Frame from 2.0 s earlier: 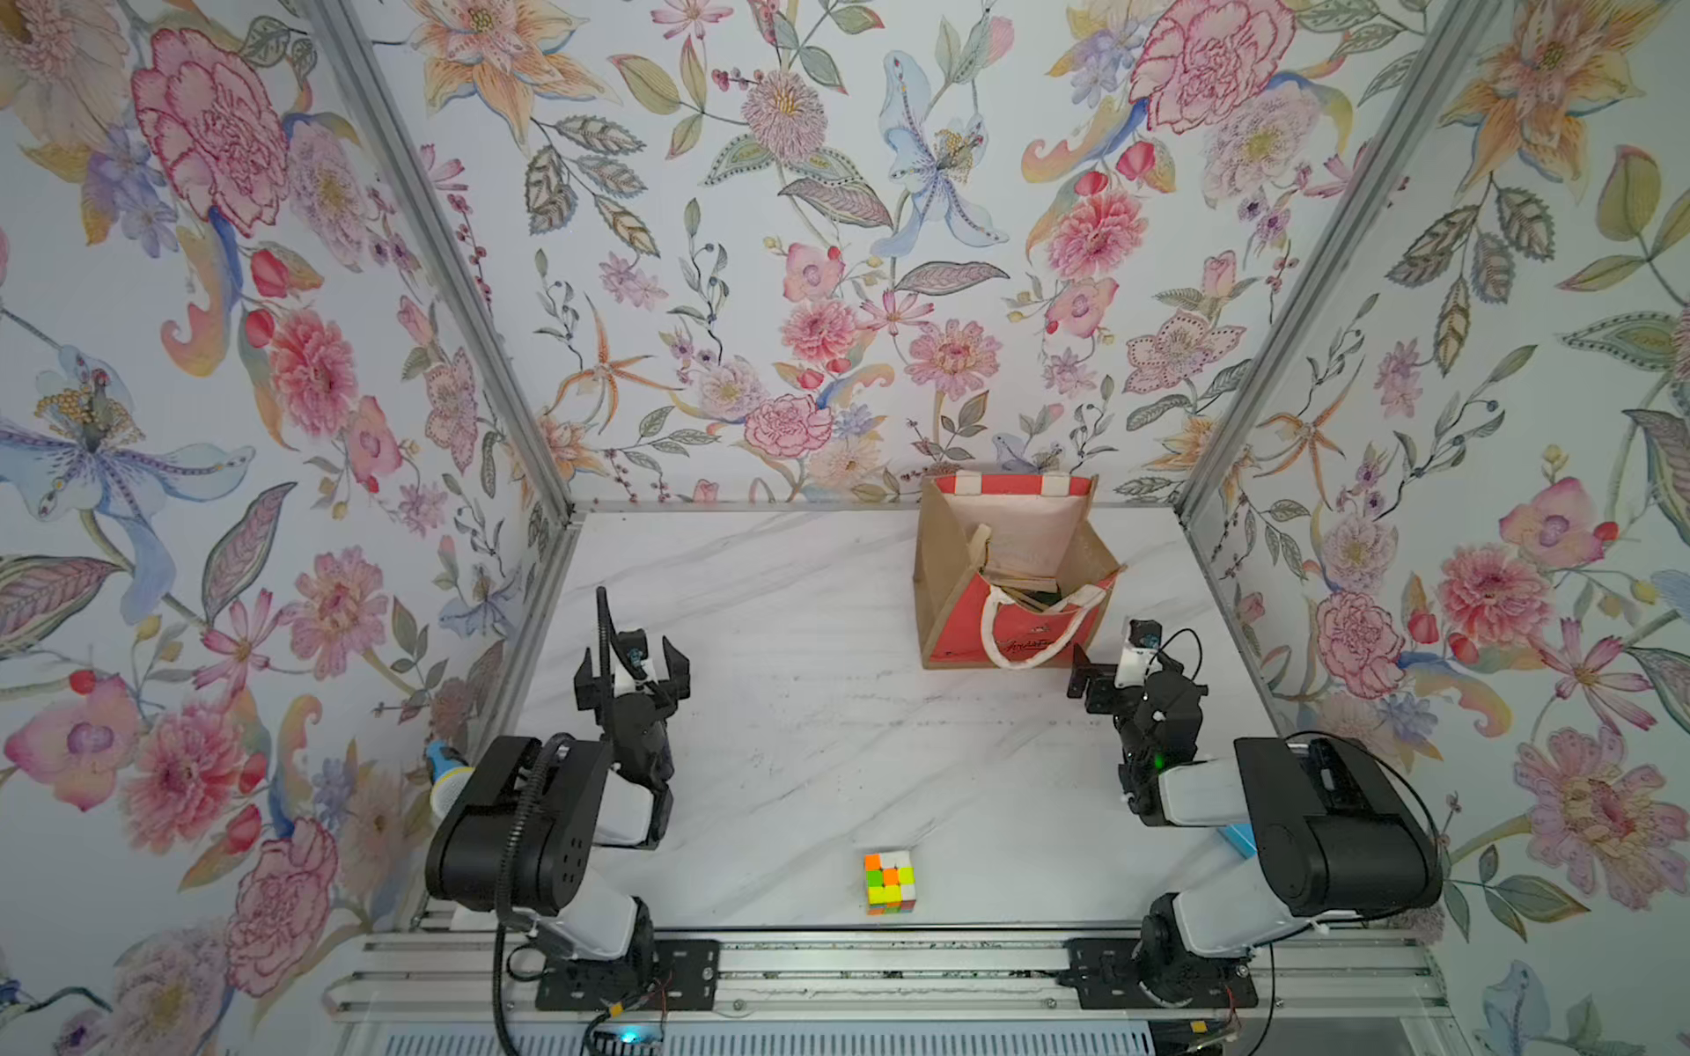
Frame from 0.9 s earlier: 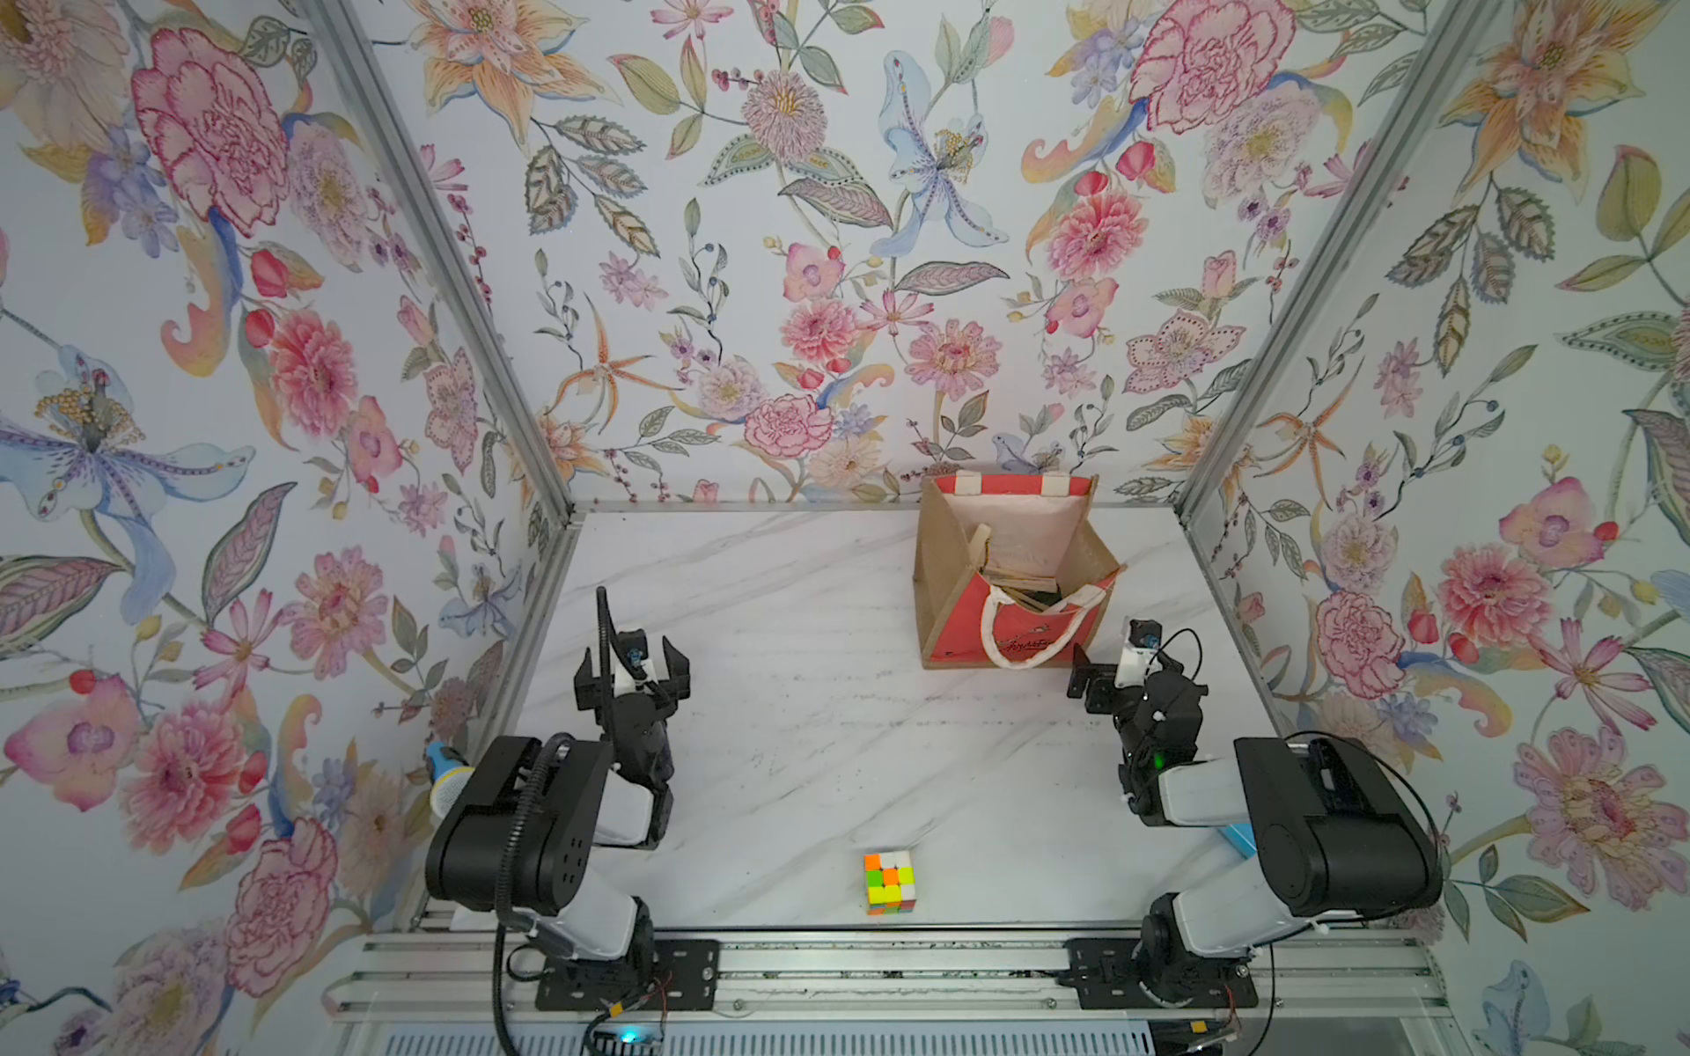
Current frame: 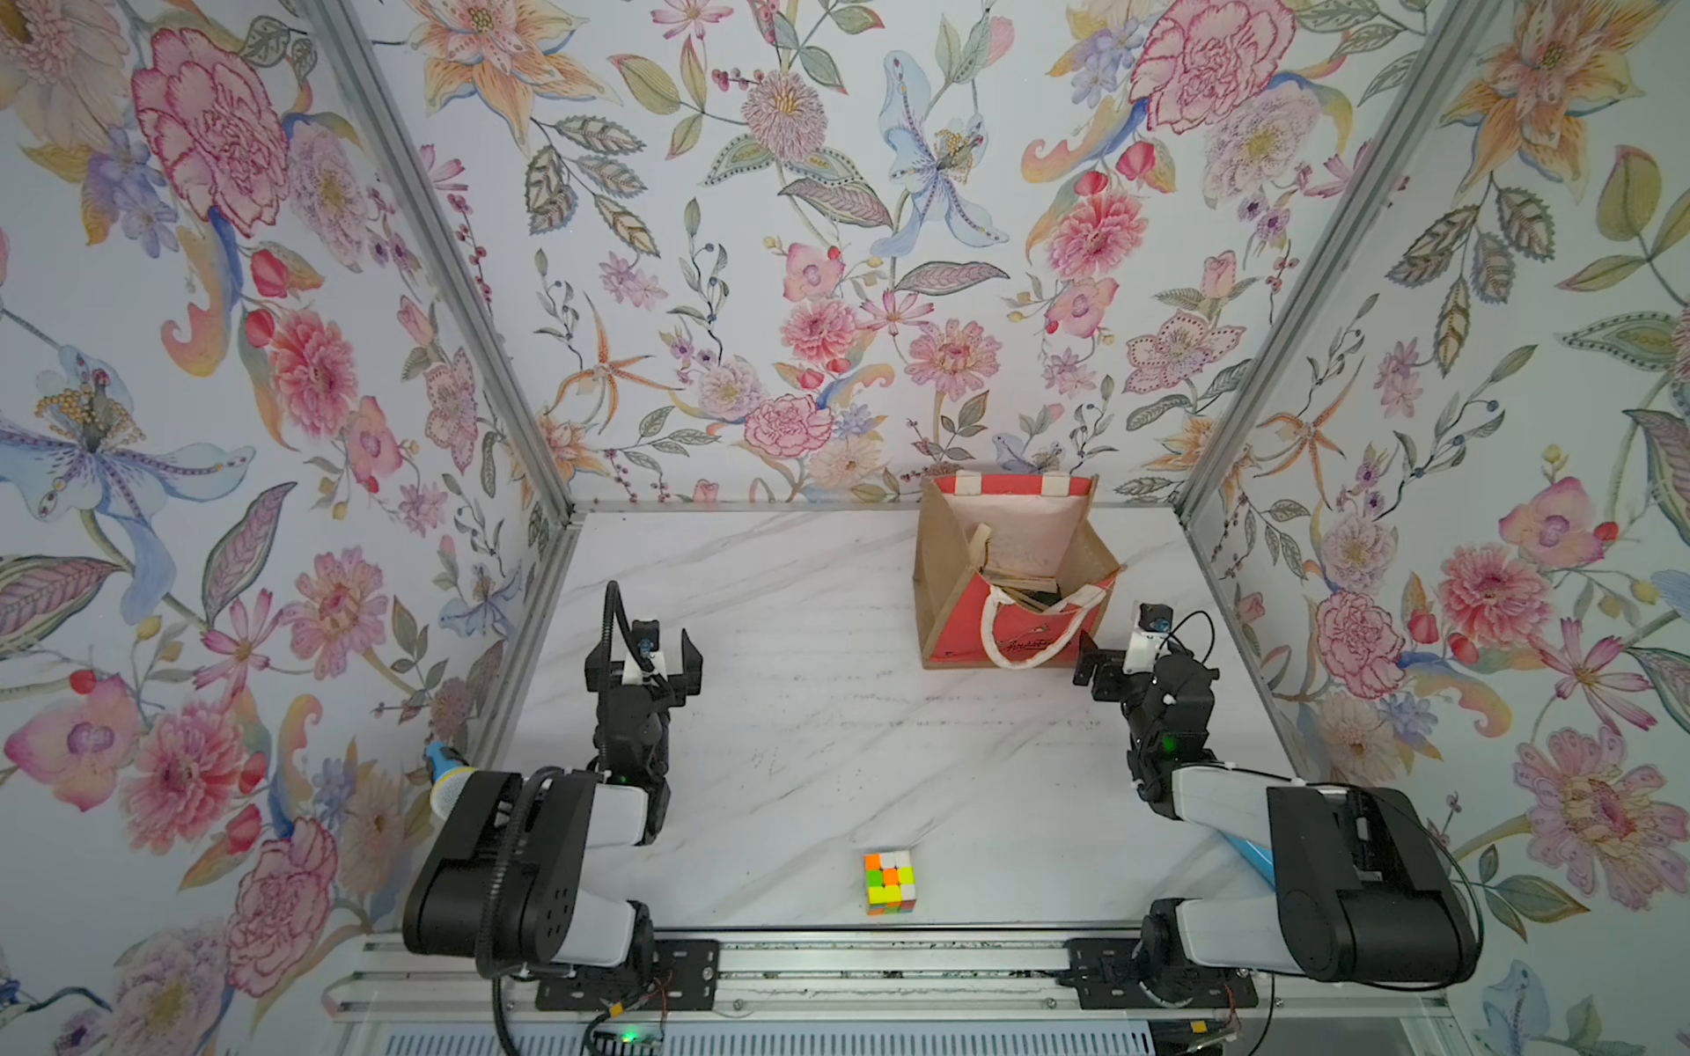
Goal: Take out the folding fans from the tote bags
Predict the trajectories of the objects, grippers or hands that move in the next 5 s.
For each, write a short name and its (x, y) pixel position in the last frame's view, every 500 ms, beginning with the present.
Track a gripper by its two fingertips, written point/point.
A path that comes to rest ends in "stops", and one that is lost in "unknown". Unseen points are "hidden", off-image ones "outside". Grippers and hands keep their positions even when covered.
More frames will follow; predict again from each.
red and burlap tote bag: (1014, 570) (1014, 570) (1014, 570) (1014, 570) (1011, 570) (1009, 570) (995, 575) (965, 581) (891, 591) (858, 591) (858, 591)
robot's left gripper: (614, 632)/(684, 632) (681, 525)/(750, 524) (840, 512)/(901, 512) (878, 538)/(928, 535) (928, 524)/(978, 522) (950, 537)/(984, 535) (964, 534)/(965, 534) (900, 550)/(901, 550) (806, 571)/(835, 566) (754, 493)/(822, 490) (746, 492)/(808, 502)
robot's right gripper: (1084, 633)/(1151, 636) (1113, 580)/(1183, 591) (1103, 509)/(1166, 518) (1044, 541)/(1102, 541) (1060, 554)/(1114, 552) (1061, 567)/(1113, 564) (1072, 568)/(1093, 568) (999, 578)/(1003, 578) (915, 570)/(919, 569) (908, 567)/(938, 561) (932, 549)/(972, 538)

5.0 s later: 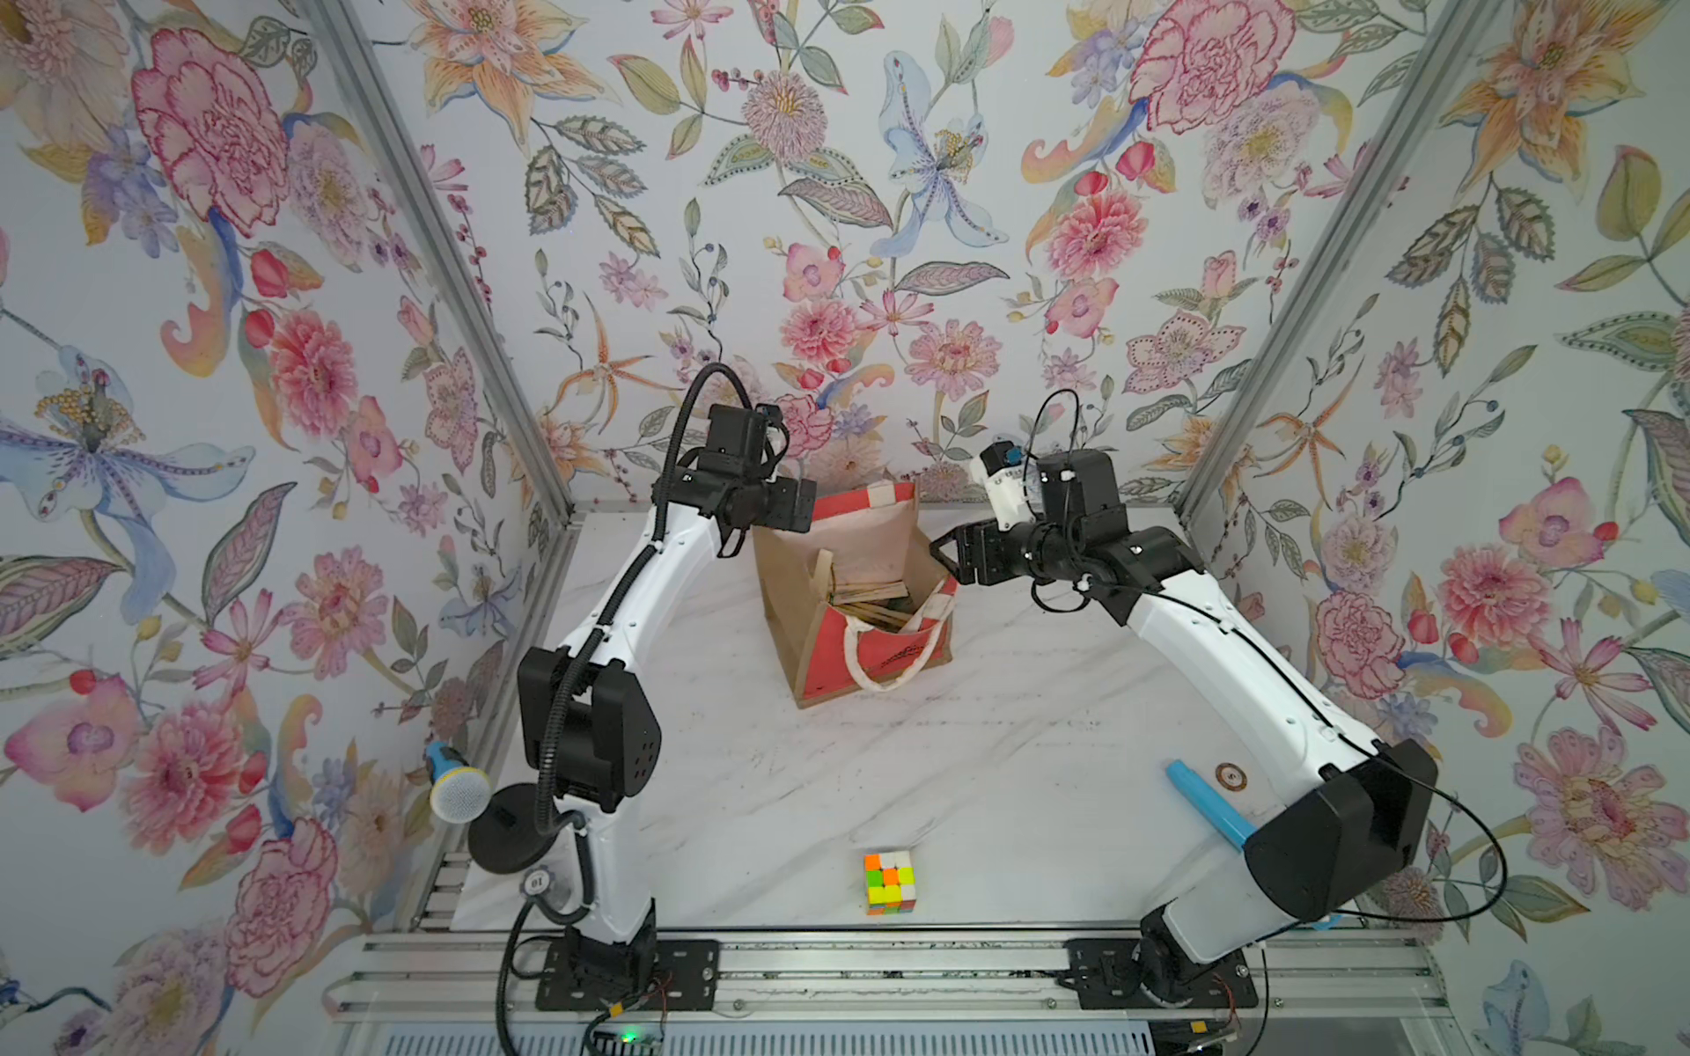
red and burlap tote bag: (858, 591) (858, 591) (858, 591) (859, 591) (862, 588) (874, 578) (877, 548) (909, 588) (914, 609) (917, 619) (919, 623)
green bamboo folding fan: (874, 615) (874, 615) (874, 615) (874, 615) (875, 612) (884, 606) (888, 563) (909, 603) (902, 666) (897, 688) (895, 692)
bamboo folding fan with green tassel: (871, 602) (871, 602) (871, 602) (871, 601) (872, 598) (881, 579) (877, 534) (901, 573) (914, 597) (916, 618) (914, 642)
tan bamboo folding fan: (869, 594) (869, 594) (869, 594) (869, 594) (870, 590) (878, 568) (871, 521) (895, 560) (907, 585) (914, 610) (916, 631)
robot's left gripper: (746, 493)/(808, 502) (750, 499)/(808, 514) (765, 511)/(809, 524) (781, 516)/(803, 523) (795, 523)/(796, 523) (804, 489)/(806, 489) (826, 465)/(828, 466) (845, 537)/(847, 538) (882, 589)/(884, 590) (899, 622)/(901, 624) (894, 627)/(895, 628)
robot's right gripper: (932, 549)/(972, 538) (949, 583)/(991, 574) (956, 606)/(999, 600) (956, 606)/(999, 601) (957, 608)/(1000, 602) (966, 610)/(1009, 605) (965, 622)/(1004, 617) (960, 644)/(991, 640) (962, 671)/(992, 669) (940, 683)/(967, 678) (918, 690)/(940, 683)

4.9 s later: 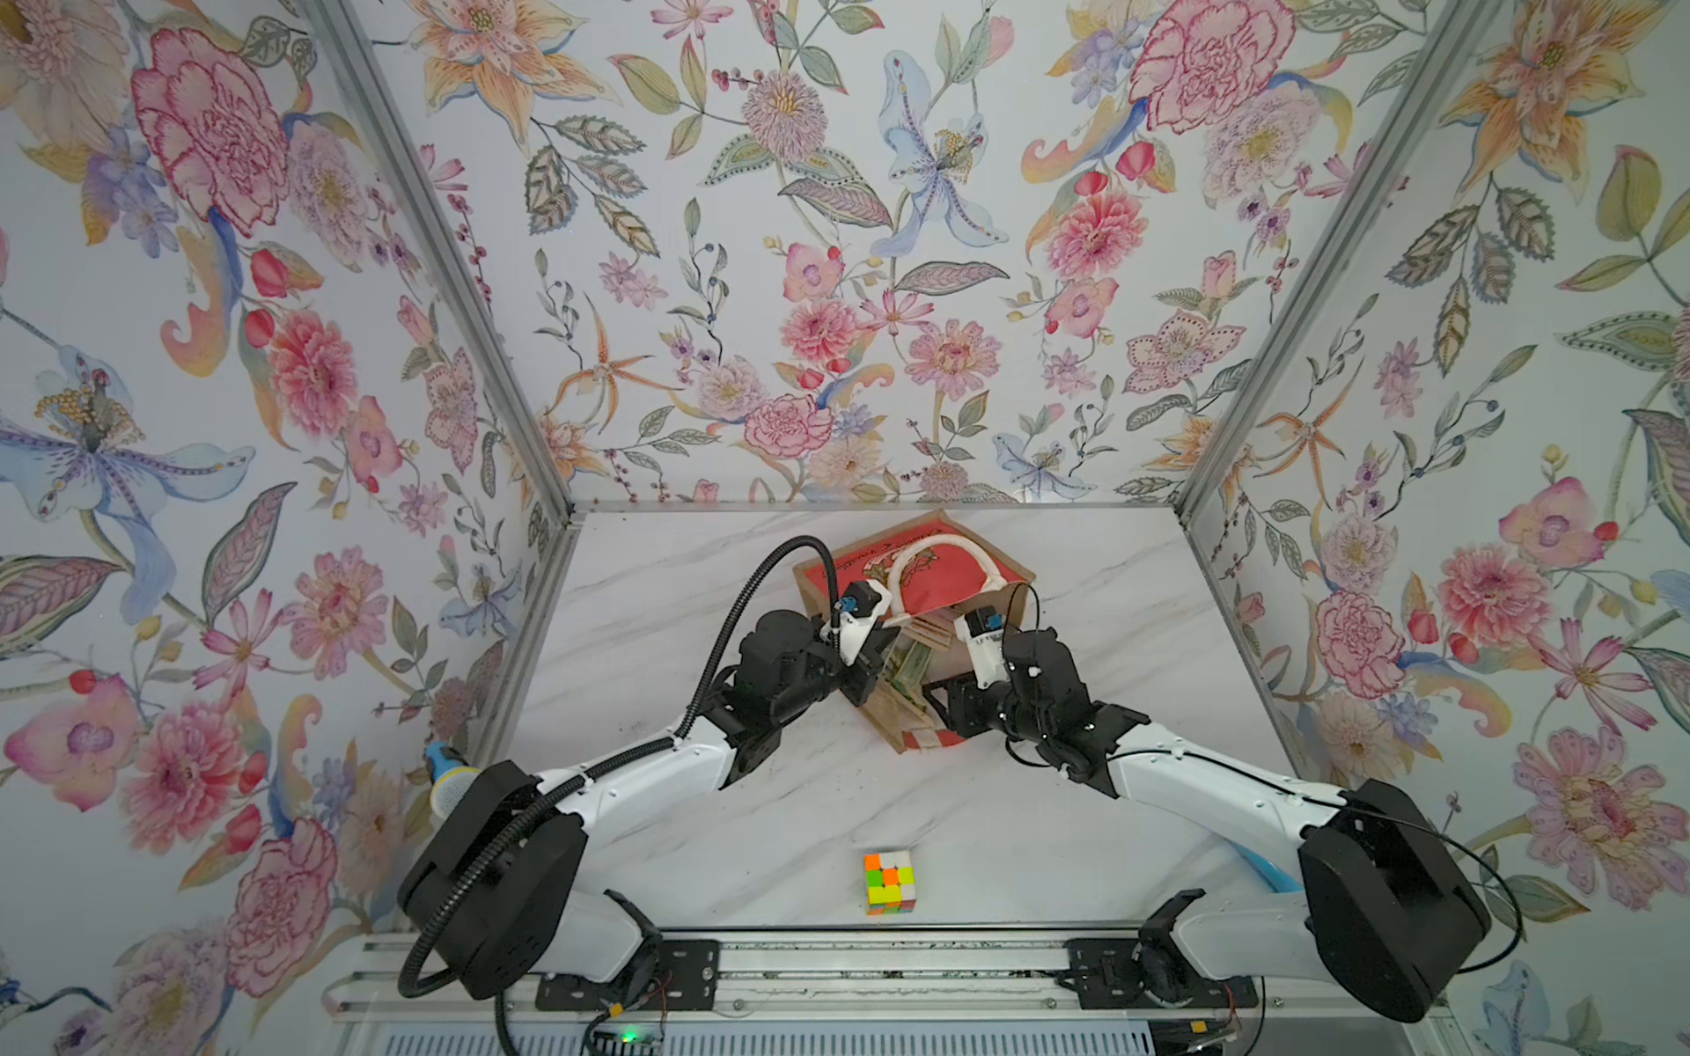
green bamboo folding fan: (895, 692) (895, 692) (895, 692) (895, 692) (895, 692) (895, 692) (896, 691) (904, 688) (919, 678) (948, 682) (988, 725)
robot's right gripper: (923, 689)/(947, 683) (902, 707)/(921, 699) (893, 712)/(909, 704) (897, 712)/(917, 702) (901, 711)/(923, 701) (912, 714)/(922, 709) (918, 715)/(922, 713) (926, 711)/(929, 709) (950, 703)/(953, 702) (986, 708)/(990, 707) (1028, 770)/(1032, 769)

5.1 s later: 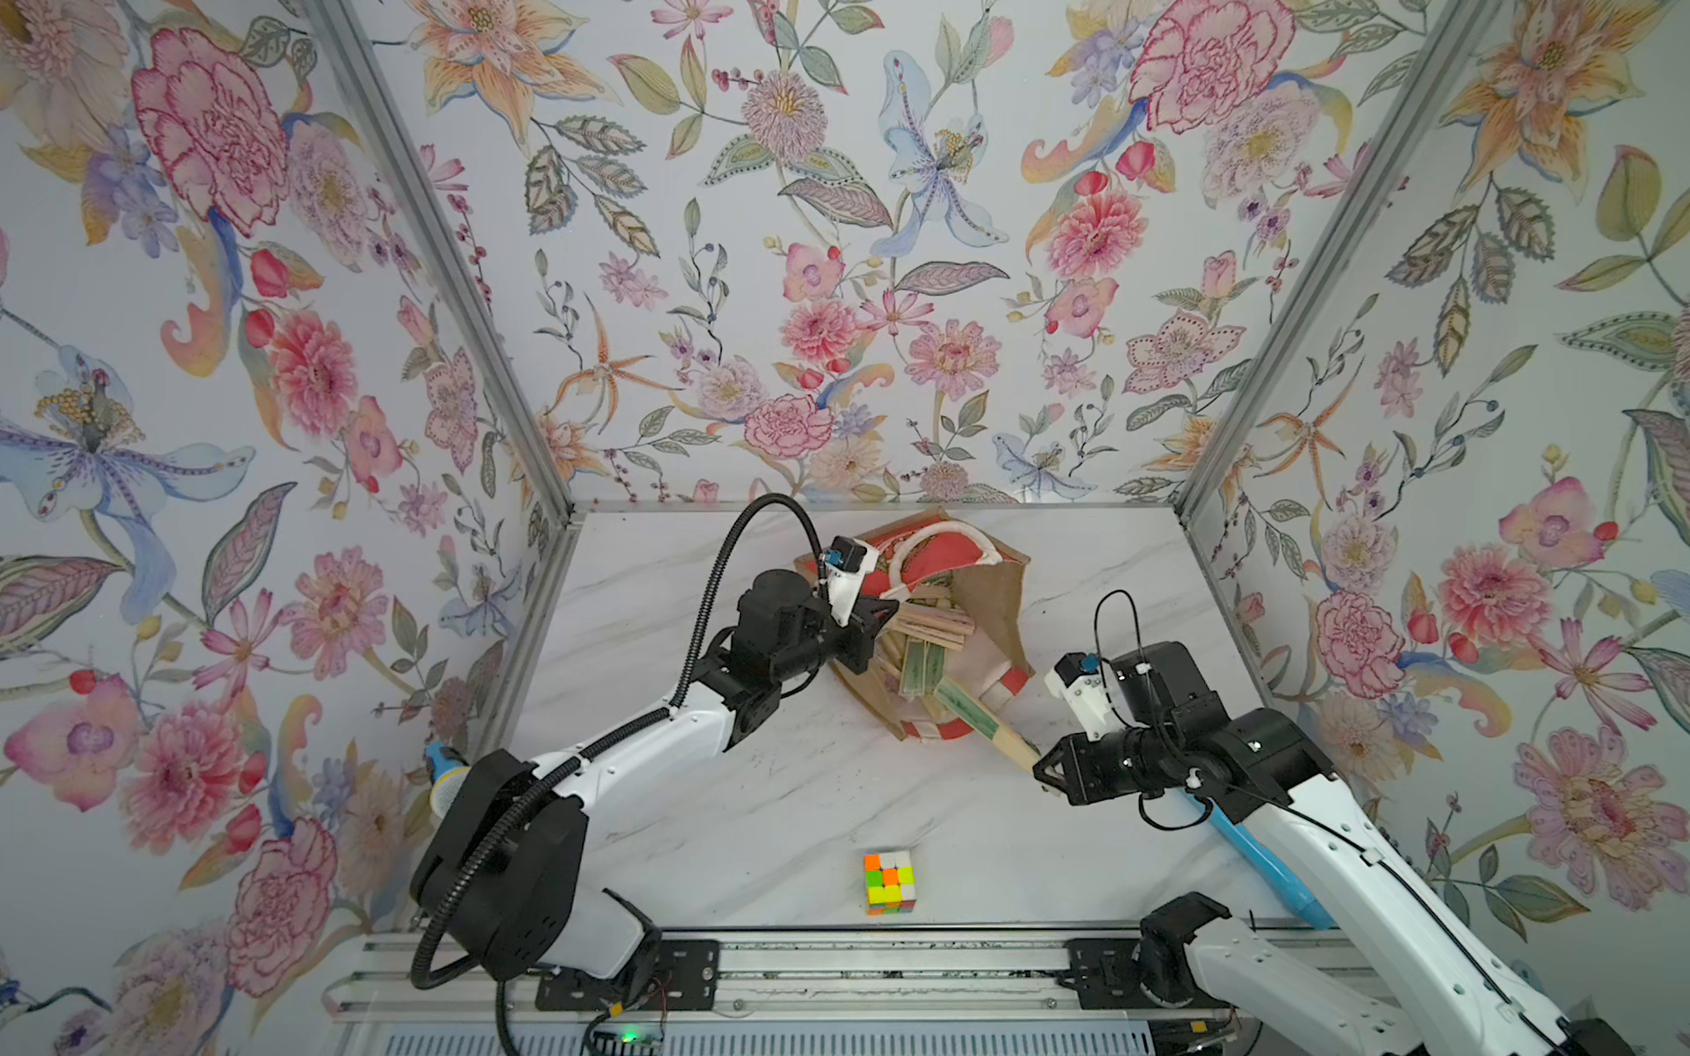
green bamboo folding fan: (998, 737) (1042, 688) (1085, 640) (1119, 604) stops
robot's right gripper: (1038, 772)/(1042, 771) (1104, 706)/(1109, 707) (1164, 634)/(1169, 636) (1117, 632)/(1120, 634) (1105, 636)/(1129, 652) (1054, 610)/(1081, 618) (937, 667)/(964, 671) (915, 661)/(943, 668) (891, 648)/(921, 657) stops

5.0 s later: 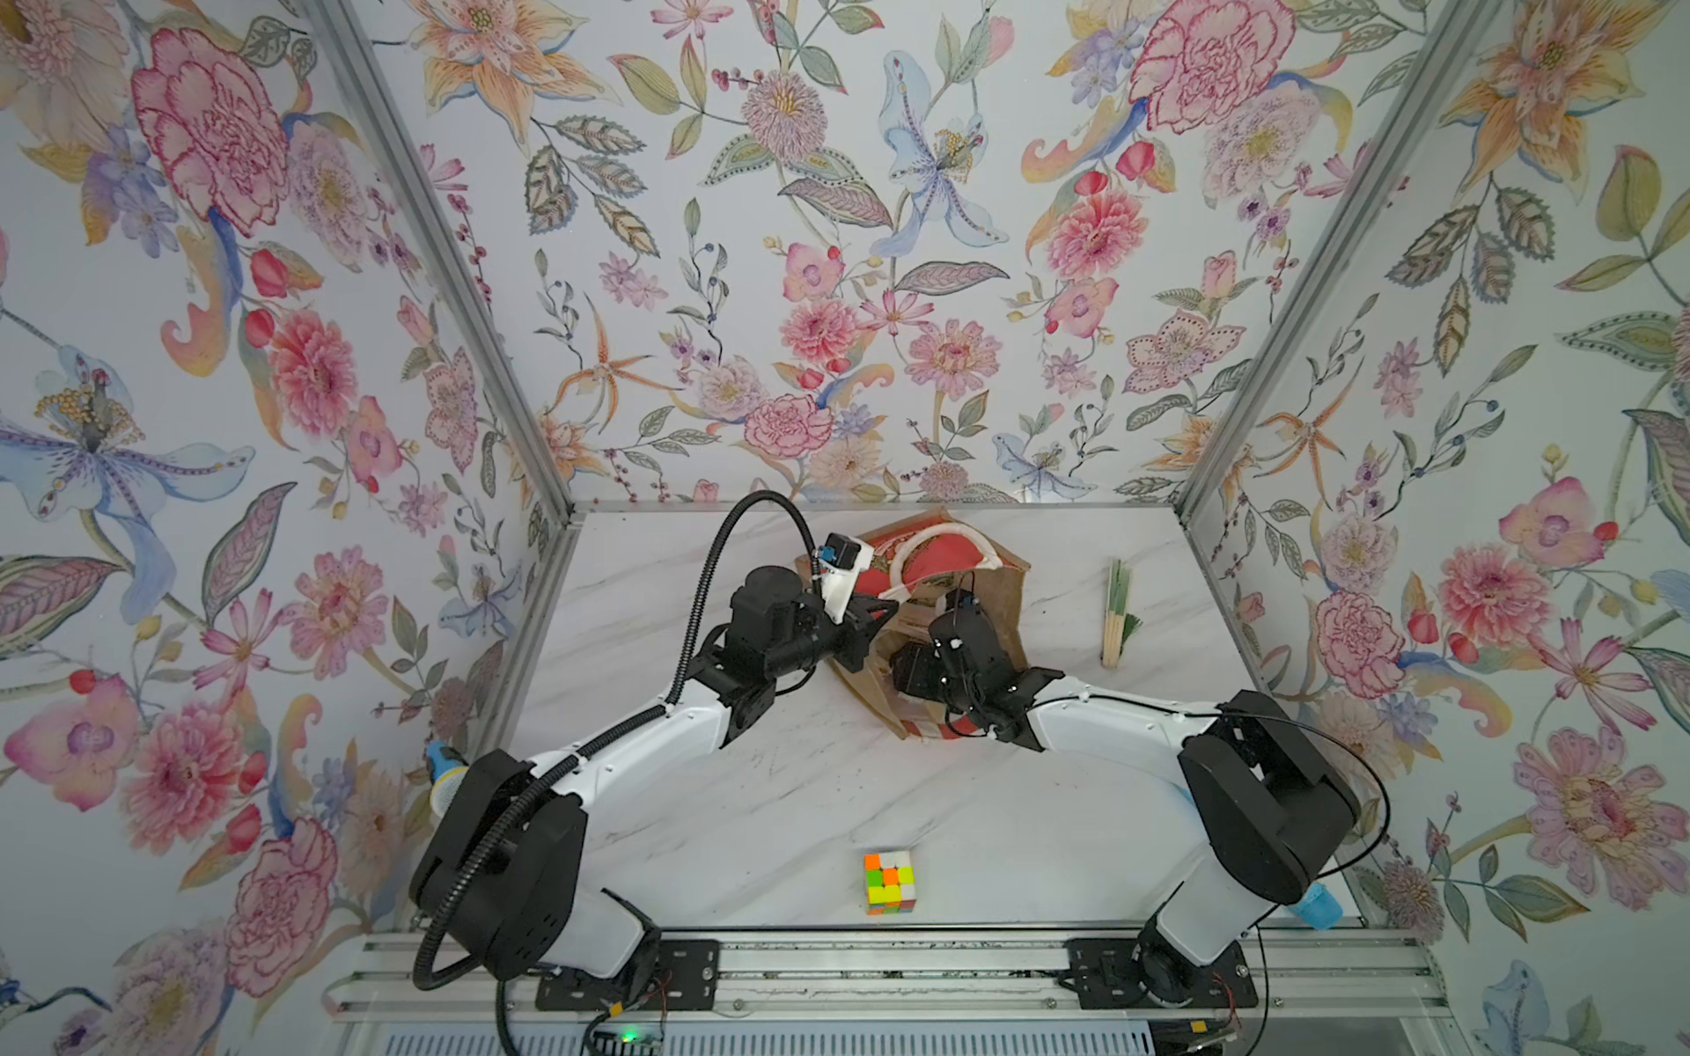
bamboo folding fan with green tassel: hidden hidden hidden hidden (919, 649) (935, 667) (956, 688) (977, 710) (1027, 692) (1141, 665) (1139, 623)
robot's right gripper: (891, 660)/(924, 668) (889, 665)/(922, 674) (885, 664)/(919, 675) (901, 669)/(917, 675) (912, 675)/(925, 680) (918, 690)/(931, 693) (959, 709)/(971, 710) (976, 748)/(989, 749) (1038, 724)/(1050, 725) (1136, 698)/(1154, 702) (1146, 625)/(1163, 629)

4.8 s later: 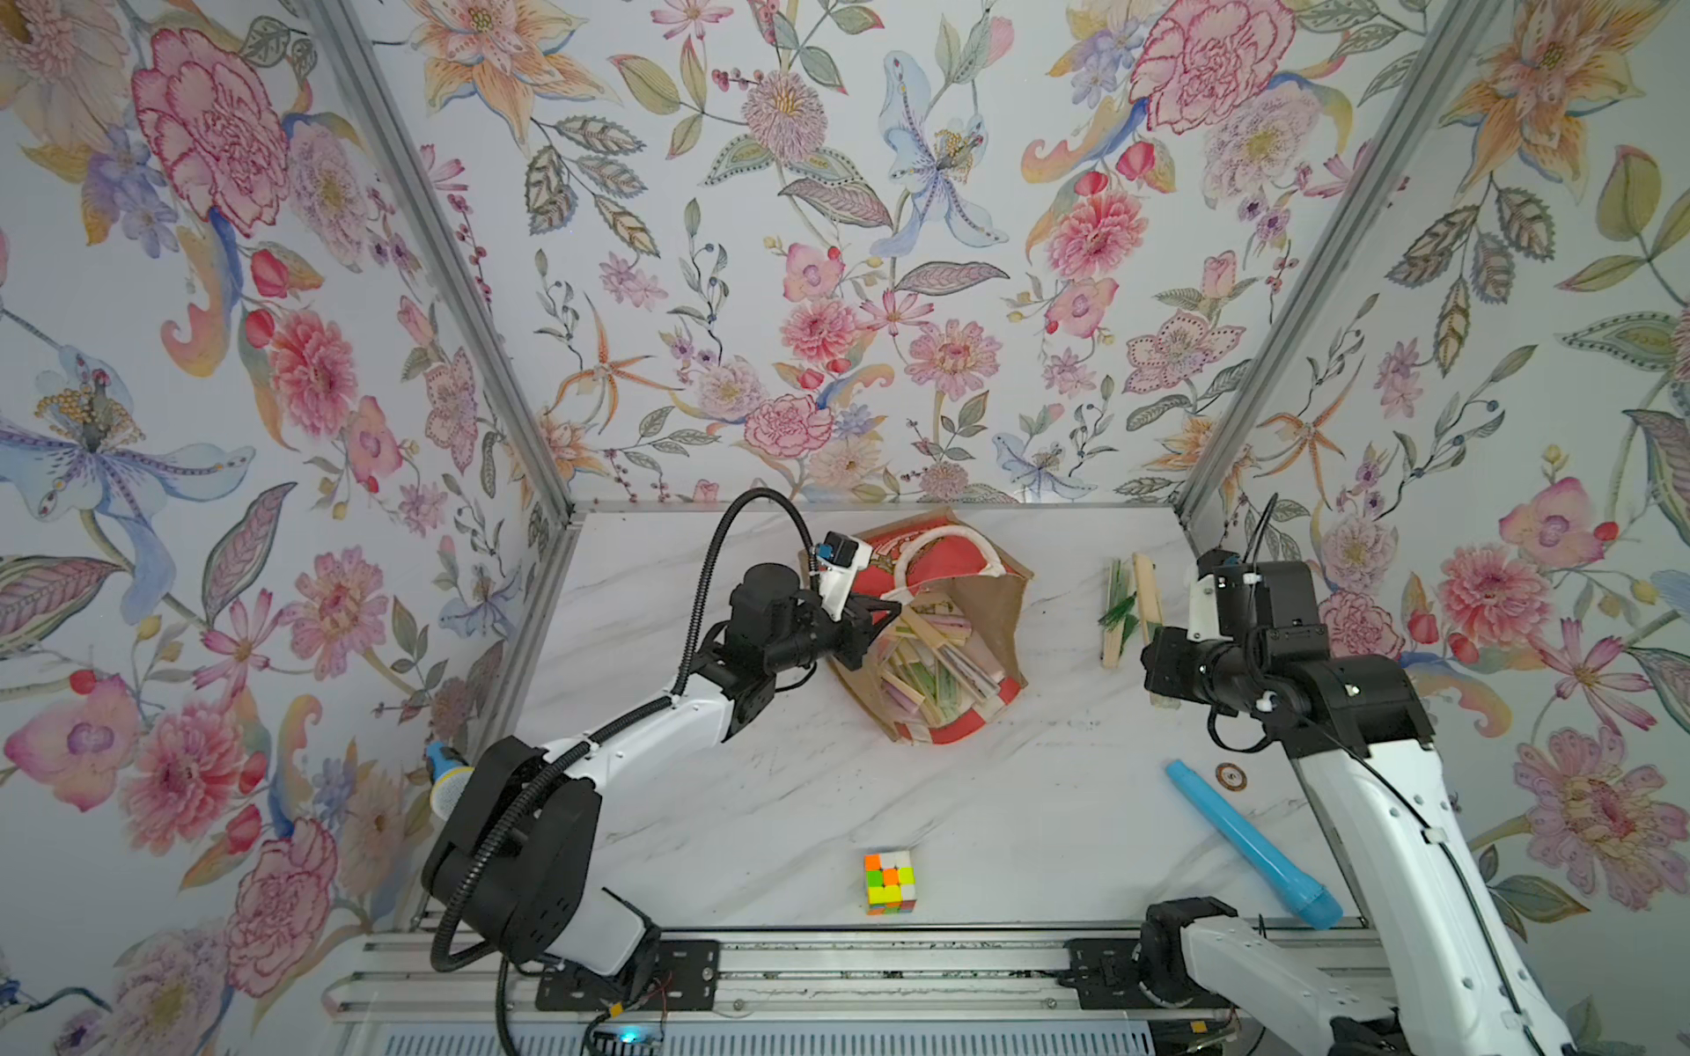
bamboo folding fan with green tassel: (1151, 628) (1121, 615) (1104, 621) stops
robot's right gripper: (1146, 653)/(1165, 657) (1122, 616)/(1137, 619) (1093, 646)/(1107, 649) (1083, 621)/(1119, 628) (993, 689)/(1026, 667) (945, 694)/(974, 667) (961, 673)/(989, 651) (951, 675)/(978, 652) (956, 680)/(979, 661) (965, 675)/(977, 666) (969, 673)/(981, 665)

